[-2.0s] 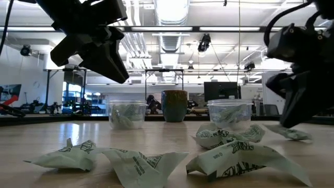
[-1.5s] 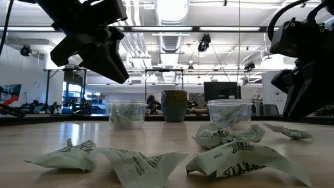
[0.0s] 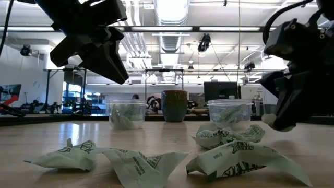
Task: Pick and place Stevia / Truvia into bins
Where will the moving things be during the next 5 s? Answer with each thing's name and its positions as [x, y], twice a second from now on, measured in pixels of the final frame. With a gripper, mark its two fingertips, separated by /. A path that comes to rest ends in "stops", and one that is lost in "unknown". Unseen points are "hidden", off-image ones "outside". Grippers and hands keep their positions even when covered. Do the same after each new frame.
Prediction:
pale green sweetener packet: [278, 122] [243, 74] [230, 72] [229, 85] [229, 98] [229, 111] stops
pale green sweetener packet: [66, 157] [66, 157] [66, 157] [66, 157] [66, 157] [66, 157] [73, 155] [81, 153] [89, 151] [95, 149] [102, 136]
robot's left gripper: [125, 78]/[123, 81] [125, 79]/[122, 82] [124, 80]/[122, 83] [125, 79]/[123, 82] [129, 77]/[126, 80] [118, 73]/[106, 70] [111, 103]/[92, 100] [89, 148]/[62, 148] [104, 151]/[84, 154] [108, 152]/[99, 154] [102, 145]/[101, 146]
robot's right gripper: [275, 128]/[274, 128] [240, 80]/[240, 80] [226, 75]/[226, 75] [227, 98]/[227, 97] [228, 84]/[227, 81] [244, 76]/[240, 76] [245, 73]/[241, 73] stops

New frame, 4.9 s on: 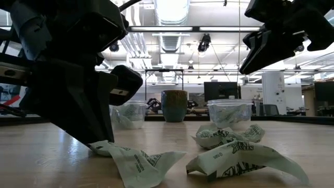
pale green sweetener packet: [100, 148] [109, 91] [134, 60] [135, 84] [132, 95] [128, 103] [124, 113] stops
robot's left gripper: [104, 150]/[102, 150] [114, 93]/[113, 93] [133, 58]/[133, 58] [135, 86]/[135, 86] [131, 92]/[131, 92] [128, 94]/[127, 95] [132, 88]/[129, 92] [130, 71]/[127, 74] stops
robot's right gripper: [244, 73]/[242, 73] [244, 73]/[242, 73] [244, 73]/[241, 72] [244, 73]/[242, 73] [244, 73]/[242, 73] [244, 73]/[242, 73] [240, 69]/[238, 69] [241, 80]/[236, 81] [220, 101]/[213, 101] [219, 111]/[206, 110] [213, 121]/[201, 118]

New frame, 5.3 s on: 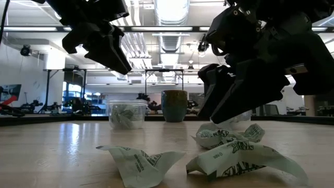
pale green sweetener packet: [211, 131] [211, 131] [210, 132] [209, 133] [208, 114] [214, 88] [223, 87] [225, 96] [226, 112] stops
robot's left gripper: [128, 70]/[126, 73] [129, 70]/[126, 72] [128, 70]/[125, 72] [127, 70]/[124, 73] [127, 70]/[124, 73] [128, 70]/[125, 72] [129, 69]/[126, 71] [130, 68]/[127, 70] [130, 68]/[127, 70] [134, 65]/[132, 67] [134, 65]/[132, 67]
robot's right gripper: [213, 121]/[202, 119] [212, 121]/[202, 119] [207, 137]/[196, 132] [205, 137]/[199, 134] [196, 106]/[195, 106] [212, 80]/[212, 80] [226, 91]/[226, 91] [228, 93]/[227, 89] [246, 73]/[236, 76] [268, 110]/[253, 109] [261, 129]/[248, 127]

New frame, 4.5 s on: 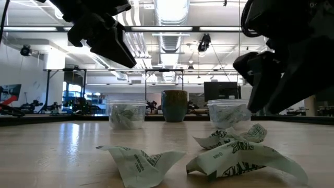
pale green sweetener packet: [249, 134] [248, 134] [243, 116] [236, 86] [230, 70] [227, 93] [227, 97] [229, 106] [230, 110] stops
robot's left gripper: [134, 65]/[132, 67] [134, 65]/[132, 67] [134, 64]/[132, 66] [134, 64]/[132, 66] [135, 64]/[133, 66] [135, 64]/[133, 66] [135, 64]/[133, 66] [135, 64]/[132, 64] [173, 62]/[163, 59] [200, 100]/[190, 102] [215, 120]/[204, 125]
robot's right gripper: [268, 110]/[253, 109] [261, 129]/[248, 127] [254, 130]/[253, 129] [243, 85]/[242, 85] [237, 70]/[237, 70] [234, 93]/[234, 92] [234, 93]/[234, 91] [228, 66]/[226, 63] [246, 40]/[241, 40] [256, 39]/[252, 39] [256, 43]/[253, 43]

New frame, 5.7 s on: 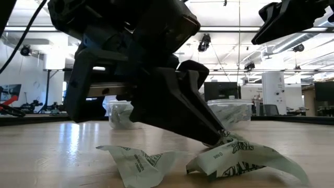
pale green sweetener packet: [222, 140] [220, 127] [186, 94] [144, 76] [134, 83] [137, 90] [132, 103] [129, 110] [129, 110] hidden hidden
robot's left gripper: [217, 137]/[213, 140] [215, 138]/[215, 138] [184, 96]/[184, 96] [136, 67]/[136, 67] [130, 76]/[130, 76] [136, 89]/[136, 89] [132, 91]/[131, 94] [138, 74]/[134, 75] [139, 46]/[126, 41] [140, 81]/[118, 77] [141, 130]/[116, 132]

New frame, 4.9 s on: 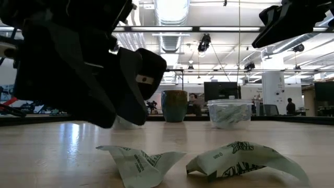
pale green sweetener packet: [142, 165] [145, 164] [151, 157] [150, 126] [146, 79] [141, 77] [136, 85] [131, 93] [129, 101] [127, 108] [127, 108]
robot's left gripper: [141, 119]/[118, 120] [135, 156]/[109, 163] [137, 164]/[135, 165] [151, 121]/[150, 121] [139, 69]/[139, 69] [128, 86]/[128, 86] [127, 87]/[127, 87] [125, 90]/[125, 90] [123, 90]/[122, 92] stops
robot's right gripper: [256, 47]/[254, 47] [255, 46]/[253, 46] [255, 46]/[253, 46] [255, 46]/[253, 46] [255, 45]/[253, 46] [255, 46]/[253, 46] [256, 50]/[254, 50] [256, 50]/[254, 50] [255, 48]/[253, 48] outside/[267, 2] [265, 47]/[251, 53]

